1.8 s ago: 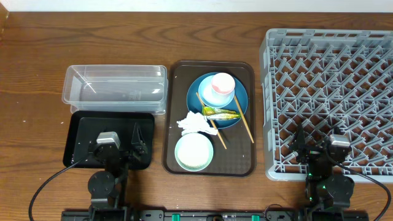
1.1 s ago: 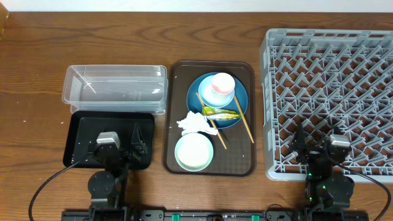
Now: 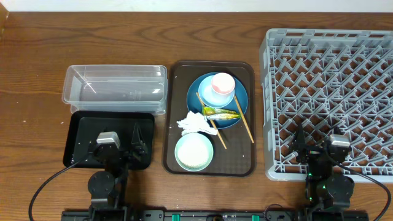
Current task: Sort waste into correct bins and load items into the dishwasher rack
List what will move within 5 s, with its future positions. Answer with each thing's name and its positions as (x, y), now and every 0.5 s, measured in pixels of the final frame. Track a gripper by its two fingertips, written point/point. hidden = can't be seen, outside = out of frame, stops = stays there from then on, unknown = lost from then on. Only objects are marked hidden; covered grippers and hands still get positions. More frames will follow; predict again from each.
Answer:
robot's left gripper: (107, 128)/(137, 124) (107, 128)/(137, 124) (107, 128)/(137, 124) (107, 128)/(137, 124) (107, 128)/(137, 124) (107, 128)/(137, 124) (107, 128)/(137, 124) (107, 128)/(137, 124) (106, 126)/(136, 123) (110, 132)/(142, 130) (160, 118)/(191, 117)

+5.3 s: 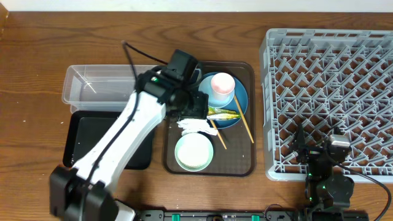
crumpled white napkin: (196, 124) (197, 125) (198, 126) hidden hidden hidden hidden (138, 94) stops
robot's left gripper: (188, 112)/(207, 112) (188, 113)/(209, 111) (189, 118)/(206, 117) (190, 120)/(191, 120) (163, 89)/(164, 89) (126, 76)/(127, 76) (119, 78)/(134, 73) (177, 99)/(193, 96) (202, 105)/(218, 102) (200, 112)/(216, 108) (204, 113)/(211, 112)

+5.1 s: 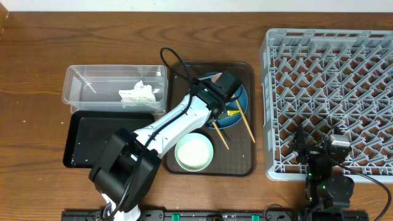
yellow-green snack wrapper: (222, 112) (221, 114) (183, 88) (156, 90) (128, 92) (122, 92) stops
robot's left gripper: (206, 113)/(209, 112) (205, 107)/(206, 107) (159, 88)/(160, 87) (116, 86)/(116, 86) (106, 91)/(122, 79) (162, 117)/(179, 115) (200, 149)/(215, 154) (204, 154)/(219, 159) (207, 151)/(220, 155) (208, 154)/(214, 156) (207, 148)/(214, 150)

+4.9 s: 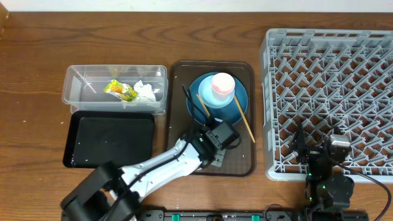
mint green bowl: (194, 152) (193, 151) (190, 150) (185, 148) (162, 143) (139, 138) (120, 132) (115, 120) (110, 117) (109, 122) (122, 124)
white rice: hidden hidden hidden hidden hidden hidden (118, 140) (111, 140) (107, 142) stops
robot's left gripper: (207, 150)/(214, 152) (206, 149)/(212, 151) (206, 154)/(209, 155) (205, 154)/(206, 155) (187, 146)/(188, 146) (143, 130)/(144, 129) (129, 122)/(130, 121) (114, 110)/(114, 110) (98, 110)/(98, 110) (99, 112)/(99, 111) (102, 112)/(101, 111)

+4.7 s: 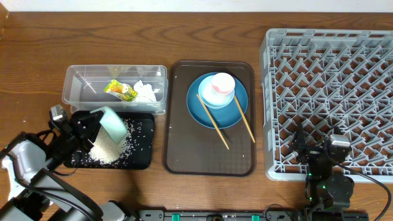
mint green bowl: (111, 124) (129, 123) (148, 123) (165, 130) (182, 139) (193, 145) (200, 147) (203, 148) stops
robot's left gripper: (103, 113)/(102, 112) (106, 111)/(106, 110) (141, 113)/(141, 113) (188, 136)/(188, 136) (200, 145)/(201, 145) (196, 144)/(203, 144) (185, 130)/(193, 130) (132, 108)/(151, 100) (128, 108)/(147, 99) (128, 113)/(147, 104) (128, 114)/(147, 105)
robot's right gripper: (300, 124)/(334, 128) (300, 124)/(334, 128) (300, 124)/(334, 128) (300, 124)/(334, 128) (300, 124)/(334, 128) (300, 124)/(334, 128) (306, 119)/(341, 124) (301, 110)/(339, 108) (247, 89)/(275, 81) (215, 111)/(225, 106) (214, 136)/(222, 130)

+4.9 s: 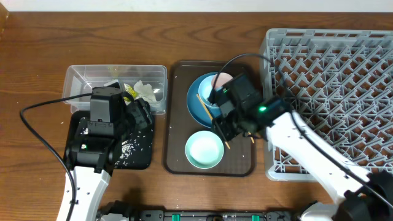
wooden chopstick: (213, 122) (213, 122) (208, 114) (230, 89) (277, 58) (286, 60) (279, 67) hidden hidden hidden hidden
wooden chopstick: (243, 116) hidden (239, 117) (239, 117) (239, 117) (239, 117) (239, 117) (239, 117) (239, 117) (237, 117) (235, 116)
light blue bowl: (216, 91) (216, 91) (215, 91) (215, 91) (215, 91) (215, 91) (215, 91) (215, 91) (215, 91) (215, 91) (210, 98)
pink cup: (222, 85) (222, 85) (222, 85) (222, 85) (222, 85) (222, 85) (222, 85) (222, 85) (222, 85) (222, 85) (210, 94)
robot's right gripper: (213, 130)/(220, 125) (220, 138)/(223, 136) (224, 139)/(224, 139) (226, 111)/(226, 111) (286, 92)/(286, 92) (287, 91)/(287, 91) (281, 96)/(283, 96) (271, 101)/(279, 100) (240, 109)/(249, 107) (232, 126)/(241, 123) (239, 131)/(239, 131)

